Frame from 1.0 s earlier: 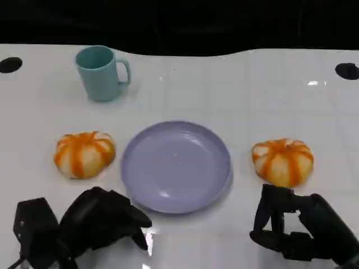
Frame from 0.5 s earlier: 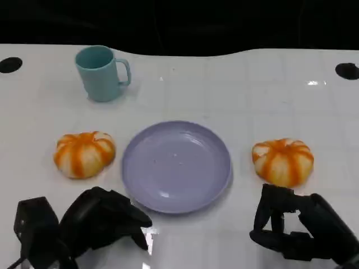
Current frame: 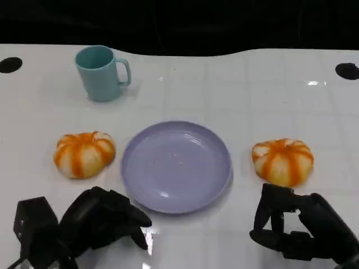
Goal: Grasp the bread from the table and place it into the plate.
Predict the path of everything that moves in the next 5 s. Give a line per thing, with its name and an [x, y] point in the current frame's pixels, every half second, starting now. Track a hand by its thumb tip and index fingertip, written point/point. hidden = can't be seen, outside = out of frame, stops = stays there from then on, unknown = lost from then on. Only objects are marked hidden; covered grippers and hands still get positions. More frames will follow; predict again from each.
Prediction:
orange striped bread roll: [283, 162] [283, 162] [283, 162] [283, 162] [283, 162] [282, 161] [280, 151] [273, 131] [252, 122] [218, 129] [193, 145]
right black robot hand: [251, 234]/[256, 231] [262, 219]/[259, 190] [273, 205]/[261, 150] [278, 195]/[262, 135] [278, 194]/[262, 138] [276, 191]/[263, 140] [270, 178]/[263, 137] [261, 157]/[258, 125] [243, 148]/[238, 117] [214, 154]/[204, 124] [191, 168]/[178, 140]

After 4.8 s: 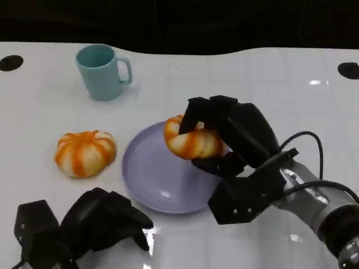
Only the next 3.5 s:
orange striped bread roll: [195, 138] [190, 157] [191, 166] [192, 172] stops
right black robot hand: [192, 161]/[180, 133] [188, 178]/[174, 150] [190, 176]/[172, 135] [197, 177]/[178, 125] [219, 188]/[202, 152] [239, 206]/[229, 192] [252, 229]/[252, 221] [259, 243]/[265, 239]

